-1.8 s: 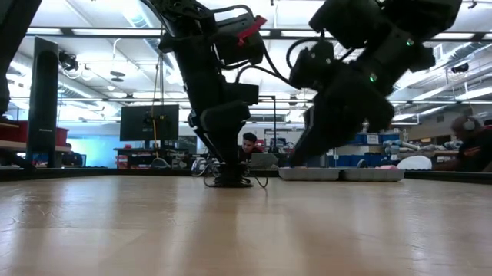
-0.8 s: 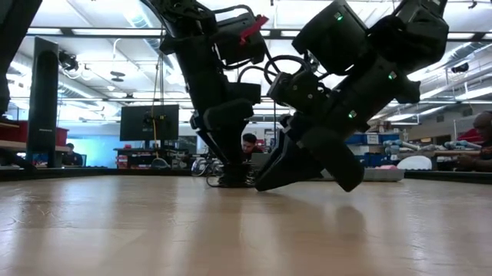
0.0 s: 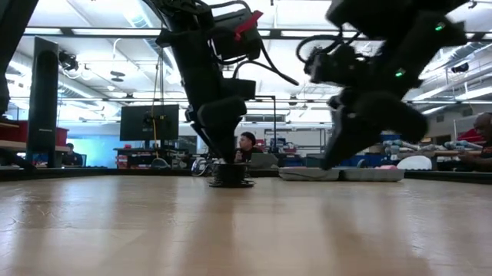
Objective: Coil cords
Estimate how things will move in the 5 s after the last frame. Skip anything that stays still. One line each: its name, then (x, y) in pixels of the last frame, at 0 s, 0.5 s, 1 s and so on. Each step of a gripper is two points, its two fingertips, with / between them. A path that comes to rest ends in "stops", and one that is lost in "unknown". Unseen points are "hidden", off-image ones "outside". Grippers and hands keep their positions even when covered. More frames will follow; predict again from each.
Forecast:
black spool: (231, 175) (225, 175) (219, 175) (219, 175) (226, 175) (228, 175) (226, 175) (225, 175) (223, 175) stops
thin black cord: (243, 177) (258, 175) (278, 175) (297, 179) (305, 179) (307, 179) (323, 176) (330, 178) (333, 181) (337, 184) (337, 183)
robot's left gripper: (220, 156)/(231, 165) (215, 157)/(226, 166) (210, 158)/(220, 168) (214, 158)/(224, 167) (221, 156)/(232, 165) (223, 157)/(234, 164) (219, 158)/(229, 166) (212, 159)/(222, 168) stops
robot's right gripper: (319, 167)/(319, 167) (421, 145)/(421, 145) outside (387, 120)/(389, 118) (288, 133)/(290, 133) (255, 174)/(256, 171) (319, 172)/(318, 172) (481, 139)/(481, 140) outside (334, 130)/(334, 130) (248, 179)/(254, 173)

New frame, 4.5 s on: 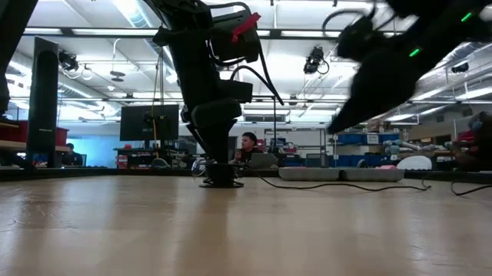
thin black cord: (337, 184) (337, 183) (337, 183) (337, 182) (338, 182) (344, 178) (354, 172) (356, 179) (357, 183) (357, 183) (363, 179)
robot's right gripper: (334, 130)/(334, 130) (248, 179)/(254, 173) (286, 178)/(286, 178) (259, 154)/(259, 154) (245, 175)/(250, 173) (313, 191)/(313, 191) outside (450, 83)/(447, 87) (291, 127)/(293, 123) (251, 185)/(254, 182) (348, 170)/(348, 170)

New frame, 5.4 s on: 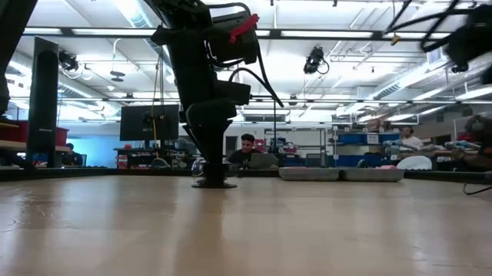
thin black cord: (365, 172) (367, 182) (369, 176) (373, 178) (377, 181) (381, 177) (383, 185) stops
robot's right gripper: outside (466, 93)/(461, 97) (301, 123)/(302, 122) (241, 186)/(246, 182) (311, 184)/(311, 184) outside (466, 93)/(465, 95) (305, 114)/(307, 115) (262, 178)/(267, 176) (306, 180)/(306, 180) (407, 133)/(407, 133)

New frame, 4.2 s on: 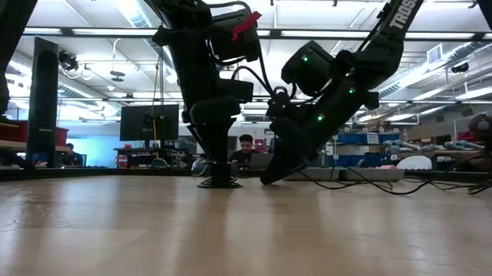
thin black cord: (386, 182) (386, 182) (386, 182) (386, 182) (387, 182) (392, 184) (403, 182) (402, 188) (401, 191) (401, 191) (407, 189)
robot's right gripper: (263, 184)/(267, 184) (368, 162)/(368, 162) (366, 113)/(366, 114) (287, 128)/(294, 131) (287, 168)/(291, 169) (351, 196)/(351, 196) outside (441, 113)/(441, 116) (288, 137)/(293, 138) (247, 176)/(253, 175) (308, 177)/(308, 177)

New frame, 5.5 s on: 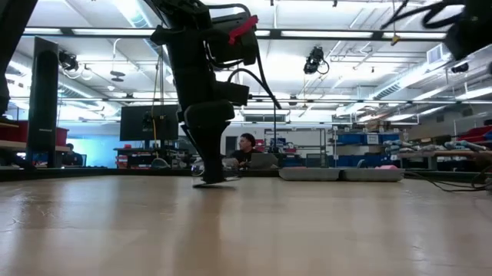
black spool: (214, 172) (214, 175) (214, 175) (218, 173) (213, 175) (214, 175) (219, 171) (224, 167) (251, 163) (277, 163) (293, 163)
thin black cord: (419, 176) (406, 188) (400, 186) (403, 185) (400, 185) (400, 185) (405, 186) (411, 186) (424, 186) (428, 184) (428, 182)
robot's left gripper: (207, 160)/(216, 169) (209, 160)/(218, 169) (209, 161)/(218, 169) (210, 161)/(219, 169) (206, 160)/(214, 170) (207, 160)/(216, 169) (208, 156)/(218, 164) (209, 156)/(218, 164) (213, 155)/(223, 162) stops
robot's right gripper: outside (394, 93)/(394, 97) (252, 167)/(256, 161) (258, 193)/(258, 193) (443, 158)/(443, 158) (373, 119)/(372, 119) (251, 161)/(254, 159) (247, 191)/(248, 190) (355, 162)/(354, 162) (397, 148)/(397, 148) (298, 123)/(298, 123)

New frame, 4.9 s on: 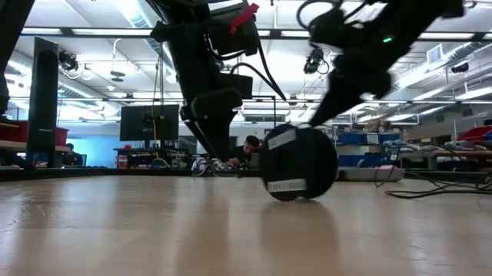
black spool: (298, 163) (272, 163) (257, 163) (247, 163) (239, 163) (239, 161) (239, 159) (244, 164) (252, 174) stops
thin black cord: (430, 182) (418, 181) (410, 182) (403, 183) (400, 182) (398, 182) (395, 182) stops
robot's left gripper: (215, 156)/(225, 162) (215, 156)/(225, 162) (219, 155)/(230, 161) (217, 156)/(227, 162) (218, 156)/(228, 161) (222, 155)/(231, 160) (221, 119)/(233, 120) (223, 121)/(235, 123) (229, 131)/(242, 132) (242, 147)/(254, 152) (241, 155)/(254, 160)
robot's right gripper: (314, 125)/(314, 125) (261, 90)/(261, 90) (326, 163)/(326, 163) (312, 170)/(313, 170) (271, 130)/(274, 133) (253, 153)/(257, 155) (250, 153)/(250, 153) (259, 169)/(263, 173) (264, 138)/(269, 145) (285, 146)/(289, 152) (277, 158)/(282, 162)

